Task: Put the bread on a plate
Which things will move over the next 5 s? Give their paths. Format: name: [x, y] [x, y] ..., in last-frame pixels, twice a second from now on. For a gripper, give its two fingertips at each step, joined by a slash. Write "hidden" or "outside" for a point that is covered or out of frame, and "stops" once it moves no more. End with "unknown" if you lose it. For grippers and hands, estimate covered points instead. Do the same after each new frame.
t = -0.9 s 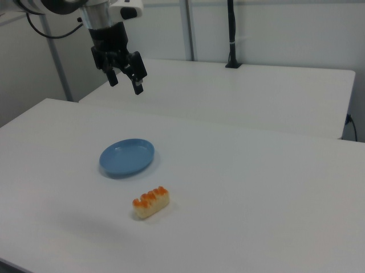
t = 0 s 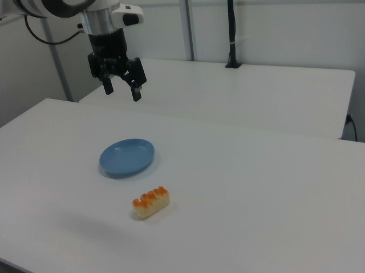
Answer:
bread with orange topping: [151, 202] [151, 202] [151, 202] [151, 202] [151, 202] [151, 202] [151, 202] [151, 194] [152, 180] [138, 153] [132, 151]
gripper: [138, 100]/[113, 94] [135, 106]/[111, 100] [144, 125]/[122, 116] [150, 160]/[129, 150] [154, 192]/[136, 179] [159, 202]/[143, 189] [160, 206]/[143, 193] [158, 209]/[148, 201] [157, 188]/[150, 183] [141, 150]/[134, 146] [136, 152]/[130, 148]

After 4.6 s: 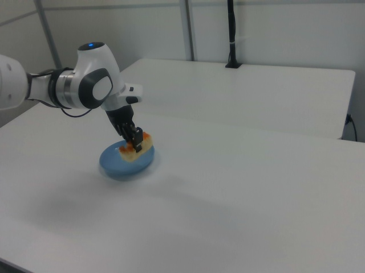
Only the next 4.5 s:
bread with orange topping: [136, 147] [131, 151] [126, 155] stops
gripper: [140, 151]/[134, 147] [133, 152]/[127, 149] [129, 158]/[123, 155] [131, 156]/[119, 148] [133, 123]/[118, 115] [131, 96]/[105, 93] [143, 95]/[113, 92] [151, 86]/[126, 82] [149, 92]/[125, 86] [148, 92]/[124, 87]

